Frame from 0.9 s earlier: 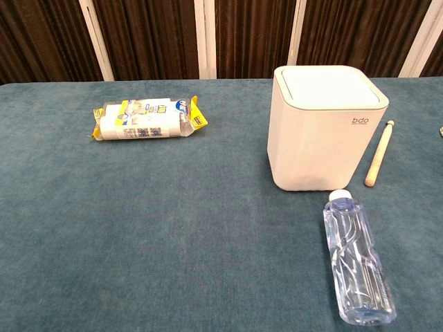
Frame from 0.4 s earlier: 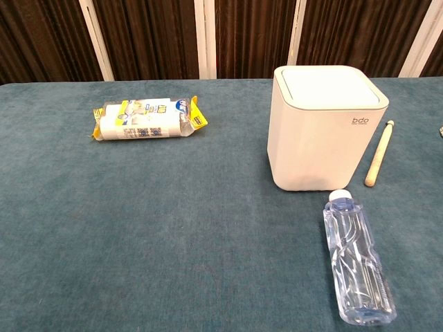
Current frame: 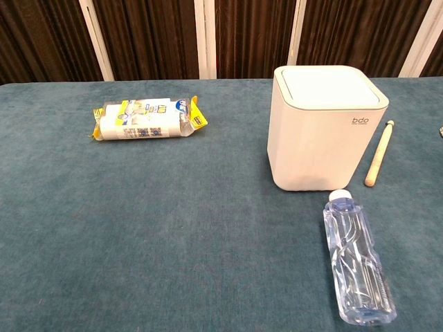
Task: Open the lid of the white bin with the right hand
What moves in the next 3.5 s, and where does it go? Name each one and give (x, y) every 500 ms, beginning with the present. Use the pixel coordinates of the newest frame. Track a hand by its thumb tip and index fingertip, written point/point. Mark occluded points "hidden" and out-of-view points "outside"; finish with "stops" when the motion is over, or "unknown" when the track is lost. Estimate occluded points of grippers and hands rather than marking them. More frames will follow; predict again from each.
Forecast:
white bin lid: (330, 86) (330, 86) (330, 86) (330, 86) (330, 87) (329, 87) (329, 72) (323, 48)
right robot hand: outside outside (426, 108)/(374, 75) (411, 106)/(360, 80) (395, 111)/(346, 95) (389, 112)/(341, 99) (399, 93)/(348, 70) outside

